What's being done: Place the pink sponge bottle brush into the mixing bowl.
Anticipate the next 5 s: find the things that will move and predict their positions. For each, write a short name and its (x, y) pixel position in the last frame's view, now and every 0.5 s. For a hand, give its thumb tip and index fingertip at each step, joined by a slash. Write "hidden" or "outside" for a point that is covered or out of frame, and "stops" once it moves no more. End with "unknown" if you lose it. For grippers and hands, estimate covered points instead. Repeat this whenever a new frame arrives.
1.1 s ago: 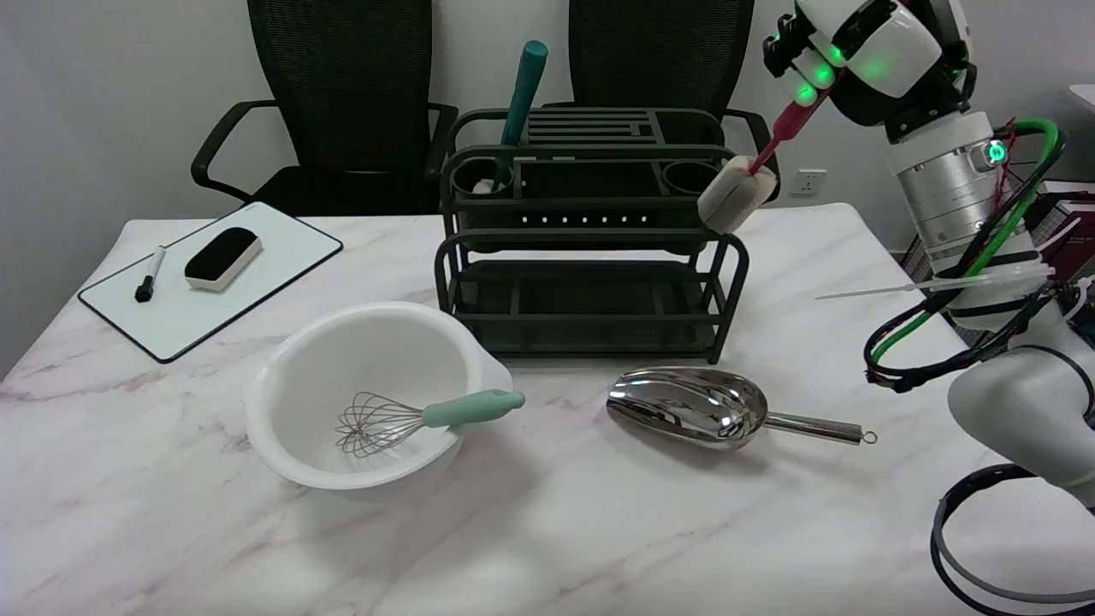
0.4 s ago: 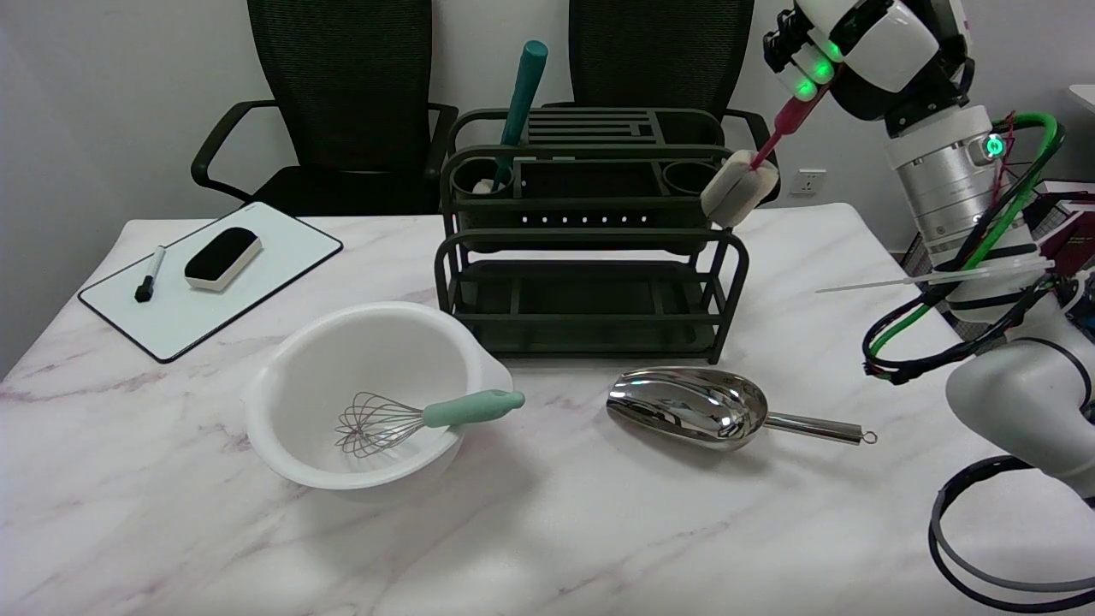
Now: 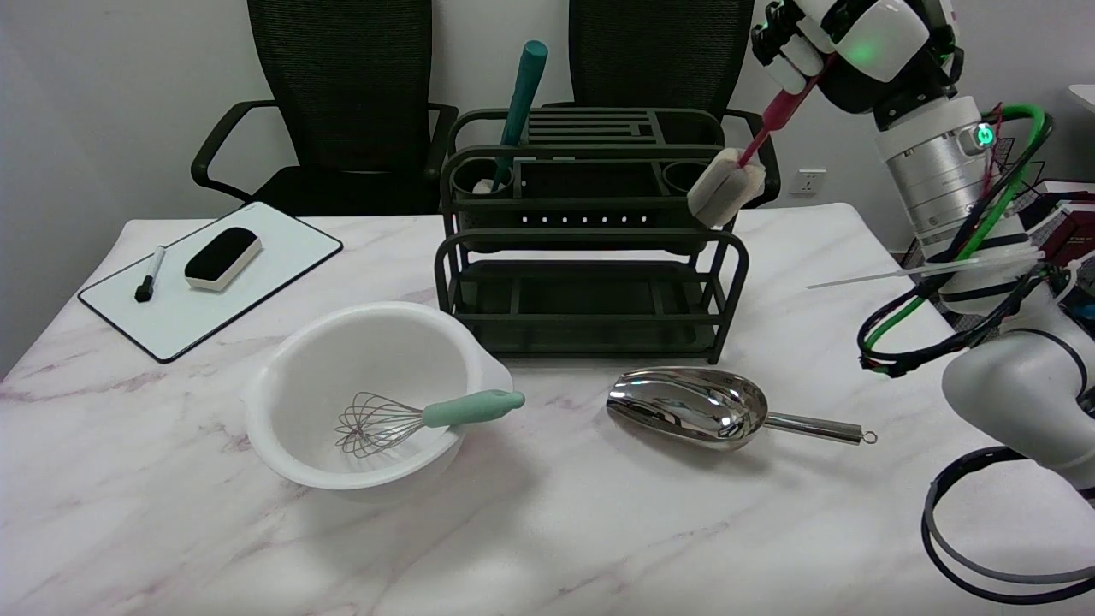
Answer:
pink sponge bottle brush: (761, 135) (707, 127) (650, 149) (600, 189) (551, 221) (498, 250) (460, 262) (447, 253) (443, 255) (444, 253) (446, 279)
right robot hand: outside outside outside (634, 8)/(671, 72) (549, 34)/(603, 109) (474, 67)/(536, 137) (423, 79)/(488, 147) (402, 72)/(467, 140) (387, 99)/(436, 144) (382, 111)/(421, 149) (391, 141)/(406, 148)

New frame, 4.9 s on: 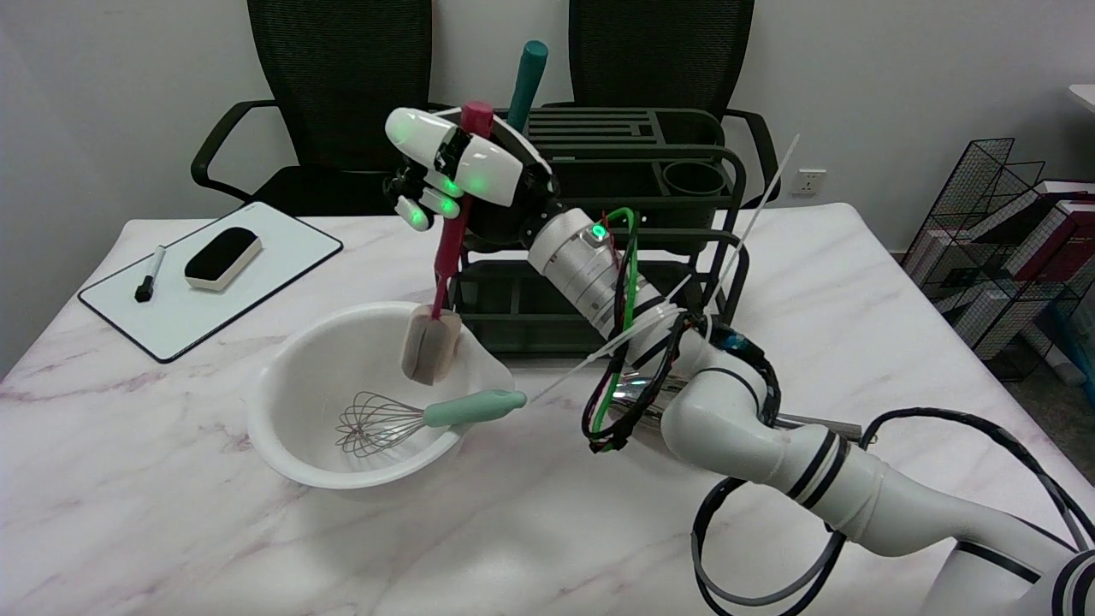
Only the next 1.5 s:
pink sponge bottle brush: (447, 265) (443, 332) (450, 397) (441, 411)
whisk with mint green handle: (429, 418) (429, 418) (420, 428) (411, 436)
right robot hand: (390, 128)/(414, 156) (394, 192)/(375, 116) (408, 172)/(411, 66) (455, 175)/(431, 50)

